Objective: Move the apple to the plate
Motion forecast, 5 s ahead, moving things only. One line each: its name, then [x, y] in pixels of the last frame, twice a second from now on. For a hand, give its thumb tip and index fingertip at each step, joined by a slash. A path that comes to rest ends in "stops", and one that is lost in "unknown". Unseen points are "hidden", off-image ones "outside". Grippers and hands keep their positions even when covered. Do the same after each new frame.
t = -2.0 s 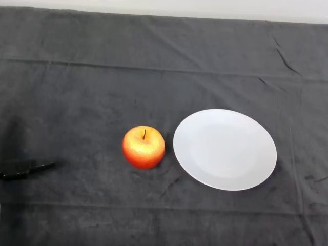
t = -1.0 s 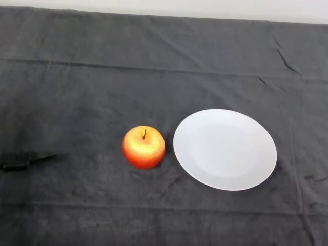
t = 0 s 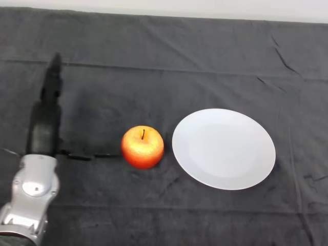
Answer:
red-yellow apple: [143, 147] [143, 147] [143, 147] [146, 147] [153, 133] [187, 109] [222, 120] [233, 138] [231, 151] [217, 149] [222, 142]
black robot hand: [120, 154]/[58, 53] [150, 174]/[113, 69] [159, 191]/[130, 90] [169, 167]/[167, 126] [175, 154]/[175, 112] [208, 132]/[212, 87] [240, 147]/[252, 103] [250, 165]/[264, 122] [247, 179]/[262, 137] [241, 183]/[257, 115] [234, 175]/[236, 68]

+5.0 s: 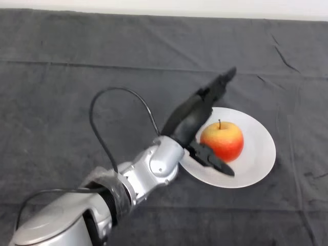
red-yellow apple: [222, 142] [230, 153] stops
black robot hand: [234, 175]/[236, 68] [207, 126]/[185, 9] [144, 97]/[82, 0] [61, 100]/[0, 5] outside outside outside outside outside outside outside

